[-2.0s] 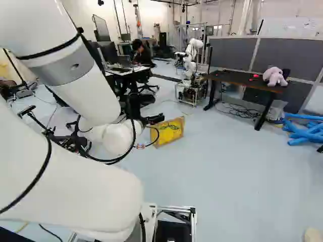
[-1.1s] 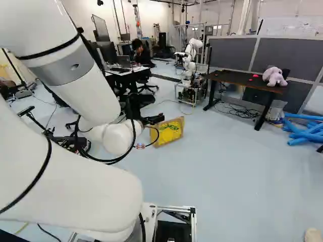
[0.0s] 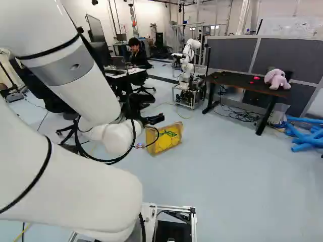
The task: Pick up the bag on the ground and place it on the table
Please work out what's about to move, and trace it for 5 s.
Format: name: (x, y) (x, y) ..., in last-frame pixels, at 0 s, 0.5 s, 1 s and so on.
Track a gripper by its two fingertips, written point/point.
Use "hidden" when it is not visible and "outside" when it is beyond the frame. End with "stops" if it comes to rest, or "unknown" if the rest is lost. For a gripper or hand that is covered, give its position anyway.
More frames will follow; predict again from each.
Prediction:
yellow lemon-print tote bag: (164, 139) (163, 144) (160, 151) (162, 159) (165, 168) (165, 173) stops
black gripper with orange tips: (165, 119)/(163, 115) (165, 119)/(163, 115) (165, 119)/(163, 115) (165, 119)/(163, 115) (165, 119)/(163, 115) (164, 118)/(163, 114) (164, 114)/(163, 111) (165, 115)/(164, 112) (167, 118)/(166, 115) (169, 124)/(168, 121) (169, 131)/(169, 128)

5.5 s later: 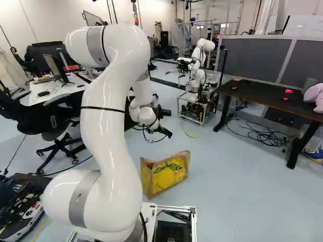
black gripper with orange tips: (170, 138)/(171, 135) (171, 143)/(172, 139) (171, 148)/(172, 144) (170, 153)/(171, 149) (169, 158)/(169, 154) (167, 162)/(166, 158) (167, 164)/(166, 160) (167, 166)/(166, 162) (167, 169)/(166, 164) stops

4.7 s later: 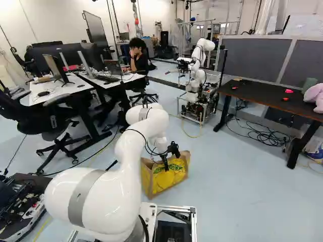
yellow lemon-print tote bag: (165, 173) (164, 172) (164, 170) (163, 172) (161, 174) (160, 176) (160, 178) (160, 178) (160, 176) (158, 174) (157, 171)
black gripper with orange tips: (167, 172)/(166, 167) (166, 169)/(165, 166) (165, 165)/(165, 164) (164, 167)/(164, 166) (163, 168)/(163, 167) (162, 171)/(161, 170) (162, 173)/(161, 172) (162, 173)/(161, 172) (161, 172)/(161, 171) (160, 169)/(160, 168) (159, 166)/(159, 165)

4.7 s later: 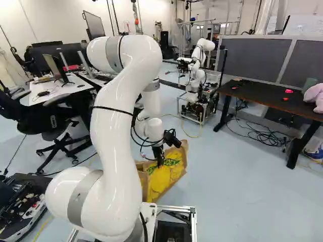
yellow lemon-print tote bag: (157, 172) (156, 170) (154, 167) (153, 162) (153, 157) (152, 152) (152, 147) (150, 143) (148, 139) (146, 135) (144, 131)
black gripper with orange tips: (160, 168)/(159, 167) (159, 165)/(158, 164) (158, 162)/(158, 161) (158, 157)/(158, 156) (159, 151)/(158, 150) (159, 146)/(158, 145) (158, 141)/(158, 140) (157, 136)/(157, 135) (156, 132)/(155, 131) (154, 128)/(154, 127) (153, 124)/(153, 123)

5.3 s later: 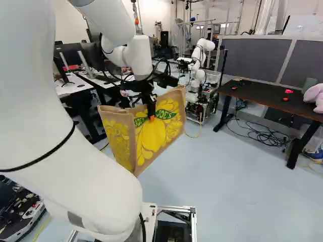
yellow lemon-print tote bag: (143, 128) (141, 123) (138, 117) (137, 110) stops
black gripper with orange tips: (152, 121)/(152, 120) (151, 116)/(150, 115) (149, 110)/(149, 109) (148, 103)/(148, 102) stops

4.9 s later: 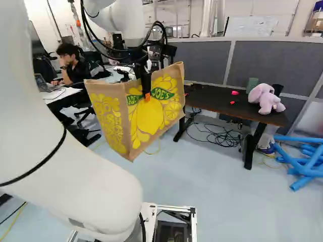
yellow lemon-print tote bag: (136, 108) (136, 108) (137, 108) (137, 108) (137, 108) (137, 108) (137, 108) (140, 106) (145, 103) (149, 100) (150, 99)
black gripper with orange tips: (148, 101)/(147, 100) (148, 101)/(147, 100) (148, 101)/(147, 100) (148, 101)/(147, 100) (148, 101)/(147, 100) (148, 101)/(147, 100) (149, 101)/(148, 99) (151, 99)/(150, 98) (154, 97)/(154, 96) (157, 93)/(157, 92) (160, 91)/(159, 90)

